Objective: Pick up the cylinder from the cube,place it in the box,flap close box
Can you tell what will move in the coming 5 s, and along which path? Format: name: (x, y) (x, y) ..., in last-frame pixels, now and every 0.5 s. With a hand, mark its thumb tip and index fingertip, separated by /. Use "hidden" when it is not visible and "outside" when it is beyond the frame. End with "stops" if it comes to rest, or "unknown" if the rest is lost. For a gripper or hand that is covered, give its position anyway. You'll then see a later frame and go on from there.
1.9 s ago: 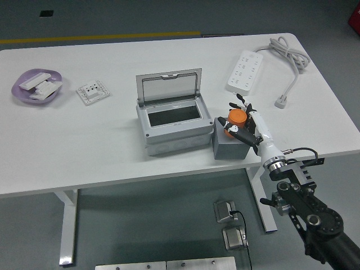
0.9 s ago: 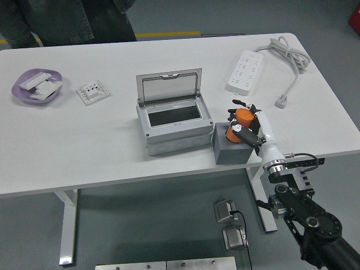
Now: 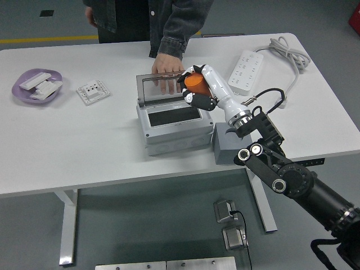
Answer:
orange cylinder: (199, 88) (178, 94) (188, 99) (184, 102) (185, 108) (187, 109) (185, 113) (181, 115) (177, 116) stops
white and black robot hand: (184, 92)/(178, 80) (164, 103)/(157, 79) (174, 106)/(169, 84) (167, 107)/(156, 89) (164, 108)/(157, 89) (166, 111)/(158, 87) (169, 117)/(160, 88) (161, 120)/(157, 87) (155, 107)/(153, 71) (161, 76)/(167, 38) (172, 76)/(180, 42)
human hand on the left: (96, 26)/(93, 25) (93, 35)/(91, 39) stops
human hand on the right: (156, 85)/(164, 93) (156, 80)/(163, 93) (156, 76)/(164, 94) stops

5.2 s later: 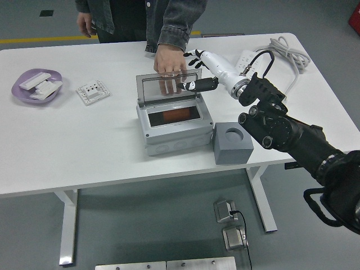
transparent hinged box lid: (169, 87) (170, 89) (171, 95) (171, 100) (173, 107) (173, 111) stops
white and black robot hand: (177, 86)/(184, 55) (167, 100)/(167, 66) (165, 114)/(160, 79) (162, 126)/(153, 91) (169, 128)/(162, 94) (176, 110)/(176, 75) (208, 86)/(219, 51) (238, 88)/(252, 61) (243, 91)/(253, 72) (260, 85)/(256, 73) (288, 78)/(261, 73)
human hand on the left: (92, 33)/(89, 37) (92, 34)/(89, 38) (92, 34)/(89, 38) (93, 30)/(90, 33) (73, 25)/(70, 27) (47, 26)/(44, 26) outside outside outside outside outside
human hand on the right: (157, 74)/(164, 94) (157, 74)/(164, 95) (156, 72)/(163, 91) (157, 73)/(162, 88) (145, 69)/(152, 82) (129, 62)/(136, 66) outside outside outside outside outside

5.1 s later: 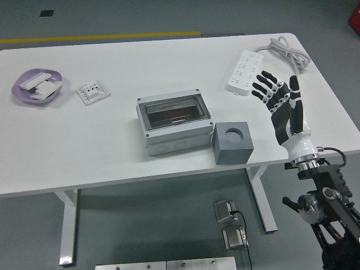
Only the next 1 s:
white and black robot hand: (293, 77)/(262, 73) (303, 76)/(272, 71) (308, 75)/(279, 71)

